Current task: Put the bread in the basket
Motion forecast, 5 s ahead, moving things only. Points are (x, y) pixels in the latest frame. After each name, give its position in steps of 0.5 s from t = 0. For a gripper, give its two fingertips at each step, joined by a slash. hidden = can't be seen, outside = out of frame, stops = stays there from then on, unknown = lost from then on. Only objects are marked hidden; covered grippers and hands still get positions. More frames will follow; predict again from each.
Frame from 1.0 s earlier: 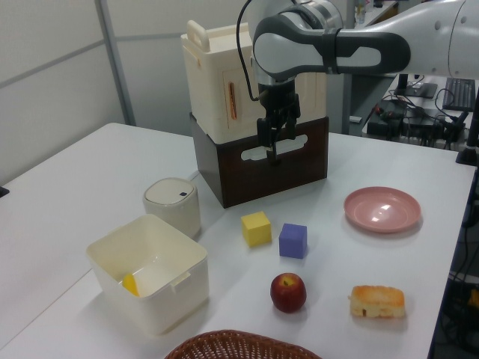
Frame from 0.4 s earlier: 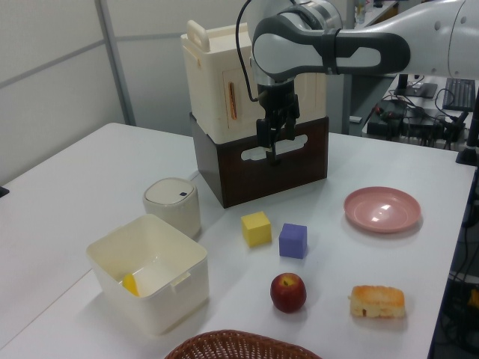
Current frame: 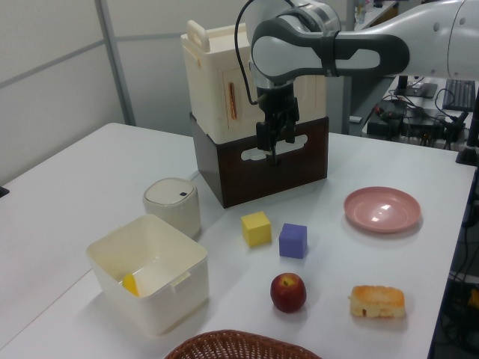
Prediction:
gripper: (290, 143)/(273, 162) (289, 156)/(272, 176) (290, 186)/(276, 208) (294, 202)/(282, 224) (295, 195)/(283, 217) (316, 184)/(307, 207) (344, 208)/(337, 232) (351, 235)/(345, 259) (353, 264)/(350, 290) (365, 276)/(365, 303) (369, 284)/(371, 306)

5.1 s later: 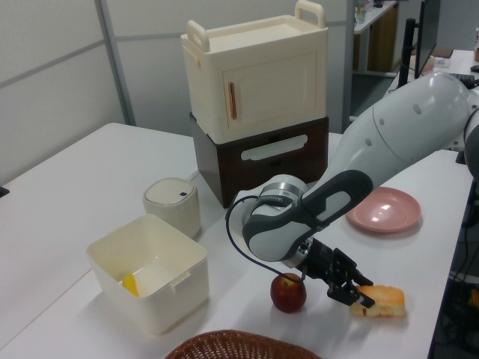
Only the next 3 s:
golden bread roll: (377, 301) (355, 290) (328, 276) (279, 302) (252, 344) hidden hidden
gripper: (370, 286)/(371, 305) (351, 281)/(351, 285) (324, 268)/(325, 270) (278, 287)/(277, 291) (260, 284)/(244, 315) (273, 200)/(259, 226) (291, 159)/(277, 180)

